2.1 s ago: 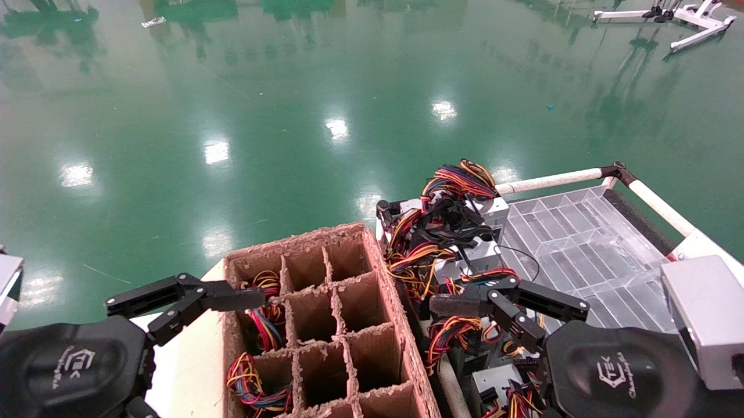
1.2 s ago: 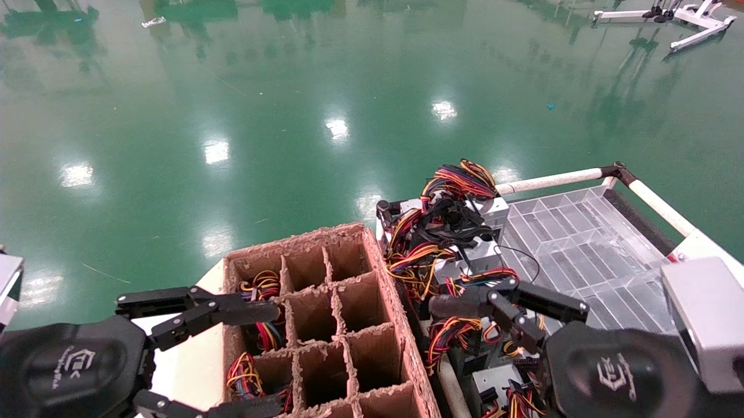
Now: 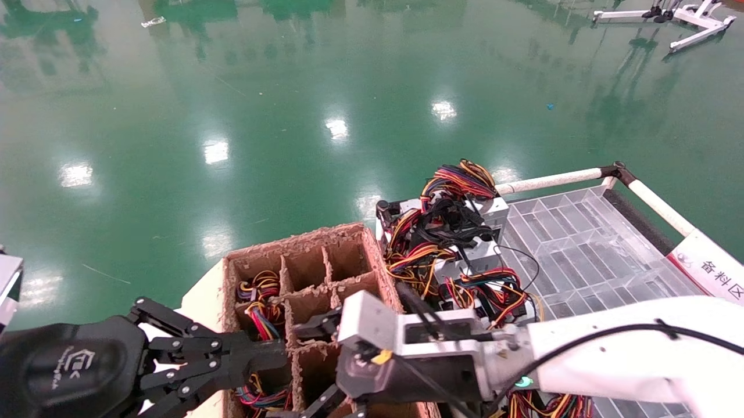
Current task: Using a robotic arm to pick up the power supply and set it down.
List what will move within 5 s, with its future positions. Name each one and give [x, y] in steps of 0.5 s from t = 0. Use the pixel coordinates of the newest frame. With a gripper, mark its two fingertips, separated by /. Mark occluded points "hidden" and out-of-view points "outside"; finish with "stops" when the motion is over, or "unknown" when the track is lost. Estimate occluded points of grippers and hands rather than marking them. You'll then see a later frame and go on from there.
grey power supply with coloured cables: [263, 395] [263, 395] [263, 395] [263, 395] [262, 384] [282, 307] [382, 176] [473, 183] [541, 194] [514, 217] [508, 215]
robot's left gripper: [285, 353]/[285, 346] [285, 353]/[285, 345] [284, 367]/[283, 333] [274, 399]/[274, 310] outside/[264, 298] stops
robot's right gripper: [288, 417]/[304, 348] outside/[269, 373] outside/[259, 384] [252, 409]/[255, 396] [258, 379]/[259, 375] [279, 255]/[281, 251] [404, 74]/[405, 72] [527, 67]/[529, 65] [533, 126]/[534, 123] [511, 158]/[513, 155] [512, 158]/[513, 156]

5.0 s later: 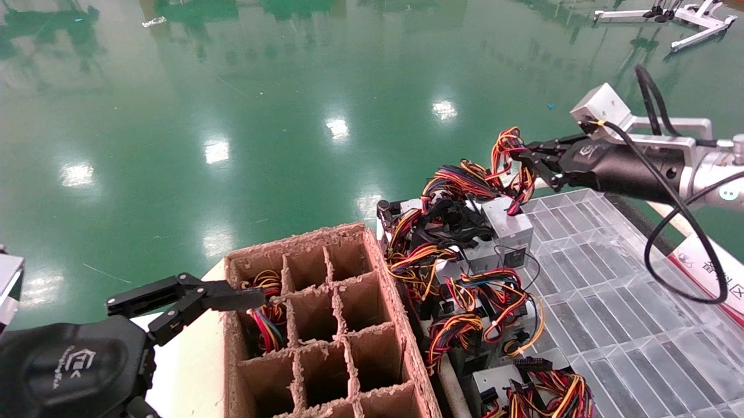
grey power supply with coloured cables: [508, 215] [508, 222] [512, 217] [516, 222] [520, 226] [524, 231] [555, 240] [553, 230] [535, 216] [522, 224] [530, 243]
robot's right gripper: [512, 158]/[513, 156] [516, 163]/[518, 162] [527, 156]/[529, 155] [534, 162]/[536, 162] [537, 169]/[539, 169] [567, 174]/[568, 174] [593, 166]/[595, 167] [583, 157]/[584, 158] [571, 148]/[572, 149] [569, 163]/[571, 164] [579, 189]/[580, 189]

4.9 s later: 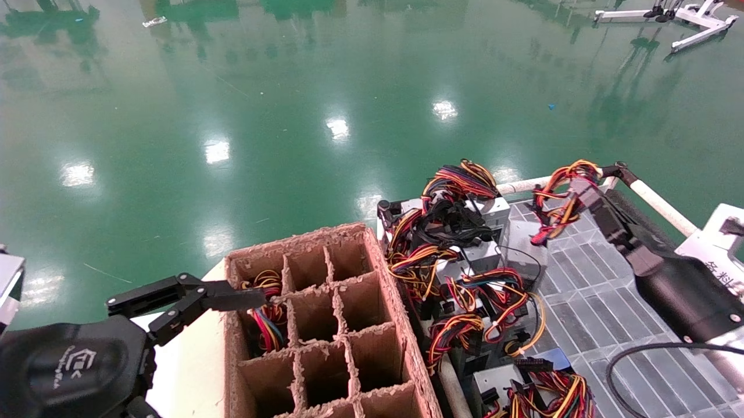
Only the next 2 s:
grey power supply with coloured cables: [530, 240] [529, 255] [527, 255] stops
robot's right gripper: [579, 182]/[580, 183] [568, 209]/[570, 209] [561, 216]/[563, 216] [559, 214]/[568, 215] [572, 205]/[592, 205]

